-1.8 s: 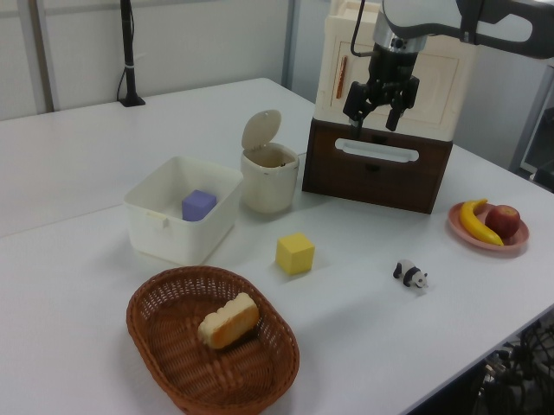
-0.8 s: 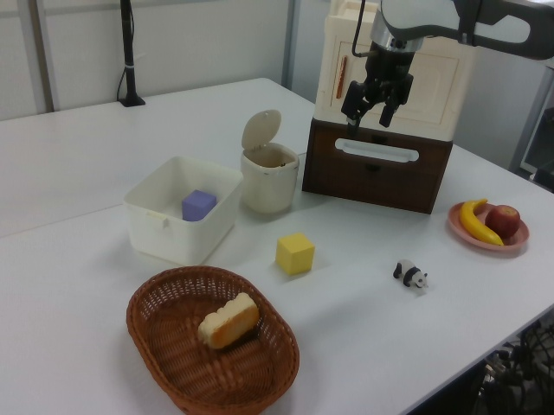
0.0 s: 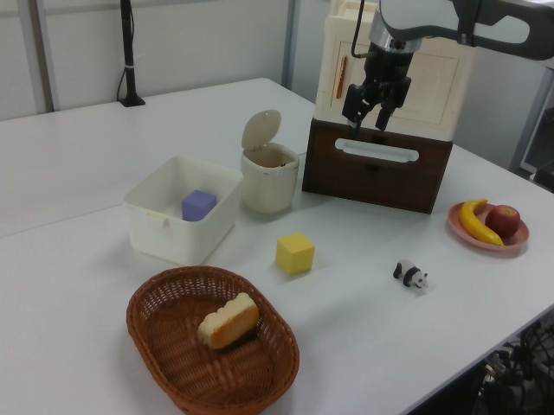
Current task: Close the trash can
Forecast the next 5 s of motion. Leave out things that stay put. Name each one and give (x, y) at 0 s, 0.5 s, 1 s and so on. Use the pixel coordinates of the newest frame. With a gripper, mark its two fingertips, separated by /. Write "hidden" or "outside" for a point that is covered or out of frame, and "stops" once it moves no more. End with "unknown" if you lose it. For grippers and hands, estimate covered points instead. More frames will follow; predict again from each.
gripper: (380, 127)/(352, 136) (369, 135)/(360, 138) (342, 124)/(342, 124) (316, 118)/(316, 118) (293, 104)/(293, 104) (283, 96)/(283, 96) (280, 85)/(280, 85) (285, 78)/(285, 78) (282, 82)/(282, 83) (277, 95)/(277, 96) (274, 103)/(274, 103)

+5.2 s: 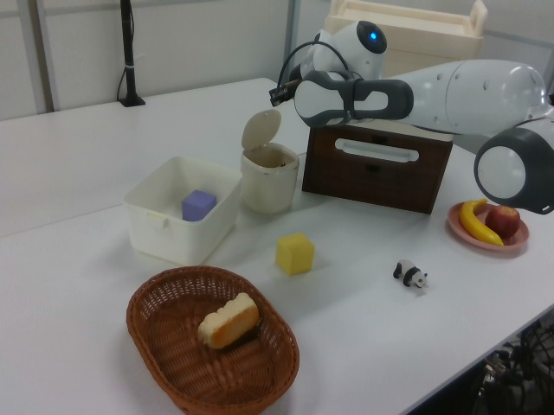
gripper: (274, 103)/(274, 103) (273, 105)/(273, 105) (272, 106)/(272, 106) (281, 87)/(280, 87) (279, 79)/(279, 79) (273, 91)/(272, 91) (268, 95)/(268, 95) (267, 96)/(266, 96) (266, 99)/(265, 99) (263, 103)/(263, 103) (261, 106)/(261, 106)

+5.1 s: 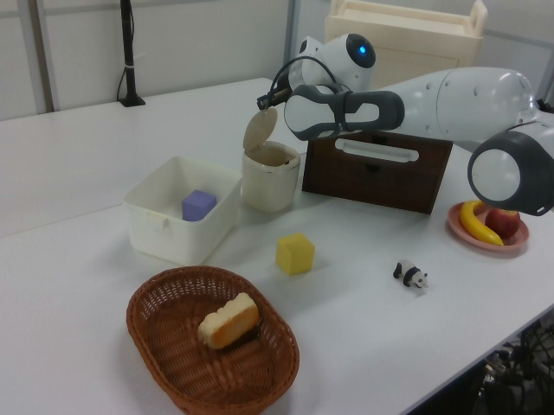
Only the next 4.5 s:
small cream trash can: (269, 165) (269, 165) (269, 167) (270, 171) (271, 176) stops
gripper: (261, 106)/(261, 106) (264, 106)/(264, 106) (269, 107)/(269, 107) (273, 119)/(272, 119) (279, 134)/(279, 135) (285, 143)/(284, 144) (287, 156)/(287, 156) (287, 156)/(287, 157) (295, 122)/(294, 123) (360, 148)/(341, 160)

